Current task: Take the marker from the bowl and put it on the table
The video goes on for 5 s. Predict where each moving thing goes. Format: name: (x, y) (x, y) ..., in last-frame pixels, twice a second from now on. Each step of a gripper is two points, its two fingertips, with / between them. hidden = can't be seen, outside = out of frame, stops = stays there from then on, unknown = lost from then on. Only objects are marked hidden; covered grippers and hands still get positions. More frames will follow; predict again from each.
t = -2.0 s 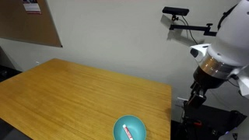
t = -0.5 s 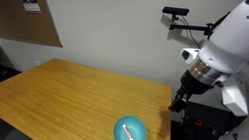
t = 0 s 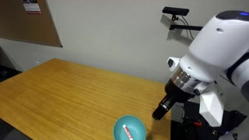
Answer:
gripper: (165, 103)/(155, 116) (154, 111)/(142, 125) (145, 115)/(132, 129) (142, 118)/(129, 132) (143, 117)/(129, 129) (139, 121)/(125, 131) (137, 126)/(122, 135) (135, 127)/(120, 134) (133, 125)/(118, 131) (132, 126)/(118, 133) (132, 129)/(121, 134)

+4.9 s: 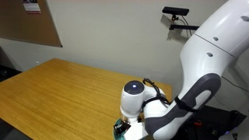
red and white marker: hidden hidden hidden hidden hidden (134, 124) (139, 117) (144, 114) (147, 112) (148, 109) (149, 106)
gripper: (132, 128)/(120, 134) (132, 130)/(121, 135) (127, 132)/(124, 134) (126, 132)/(123, 134) (127, 124)/(124, 126) (133, 118)/(130, 119) (139, 112)/(136, 112) (145, 109)/(142, 109) (147, 108)/(144, 108) (150, 106)/(147, 105) (151, 104)/(148, 103)

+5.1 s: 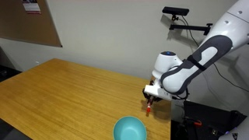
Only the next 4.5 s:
red and white marker: (149, 105) (149, 105) (150, 102) (152, 97) (153, 95) (152, 100) (153, 103) (156, 104) (157, 104) (154, 103)
gripper: (151, 103)/(148, 102) (151, 102)/(148, 101) (150, 101)/(148, 100) (153, 96)/(151, 95) (155, 93)/(153, 92) (158, 93)/(150, 89) (160, 93)/(149, 87) (160, 91)/(149, 85) (161, 87)/(148, 82) (161, 87)/(148, 82)

